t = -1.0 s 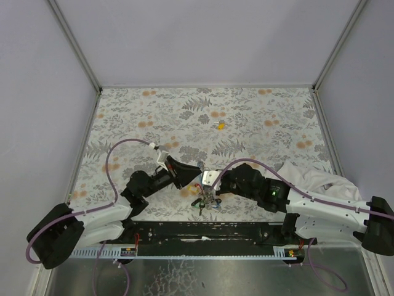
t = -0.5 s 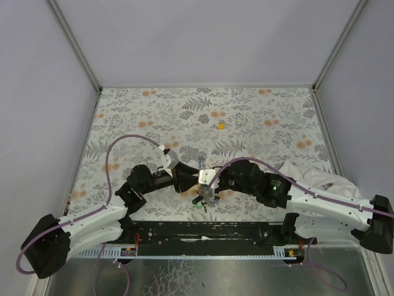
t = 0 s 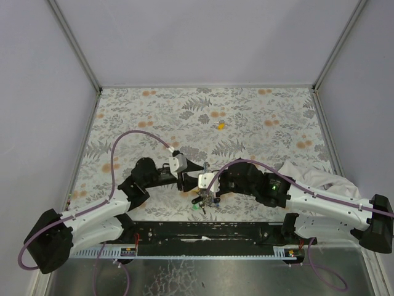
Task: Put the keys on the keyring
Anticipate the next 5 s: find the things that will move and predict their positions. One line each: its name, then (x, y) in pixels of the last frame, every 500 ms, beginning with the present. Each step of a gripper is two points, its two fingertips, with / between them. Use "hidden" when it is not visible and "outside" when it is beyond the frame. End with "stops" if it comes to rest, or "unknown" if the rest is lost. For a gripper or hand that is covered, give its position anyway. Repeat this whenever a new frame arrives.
robot's left gripper: (205, 170)/(208, 180) (208, 174)/(209, 183) (209, 178)/(209, 181) (208, 177)/(208, 177) (205, 176)/(205, 176) (204, 173)/(205, 173) (204, 172)/(204, 172) (204, 172)/(204, 172) (202, 172)/(202, 172) stops

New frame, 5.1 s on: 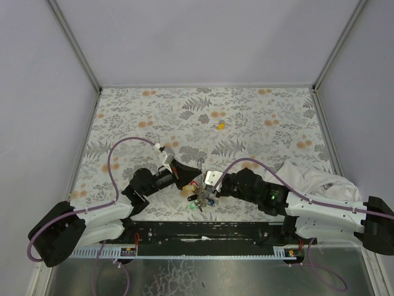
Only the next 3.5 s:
large keyring with blue handle and tagged keys: (201, 187) (200, 187) (192, 172) (189, 174) stops
robot's left gripper: (201, 170)/(201, 170) (200, 167)/(200, 167) (177, 154)/(178, 154) (165, 152)/(174, 151) (147, 145)/(165, 144) (131, 144)/(153, 146) (126, 147)/(148, 151) (129, 149)/(150, 157)
robot's right gripper: (207, 180)/(209, 175) (206, 175)/(208, 170) (214, 172)/(217, 167) (219, 171)/(223, 166) (236, 158)/(249, 151) (261, 152)/(284, 150) (273, 153)/(298, 152) (272, 154)/(297, 152)

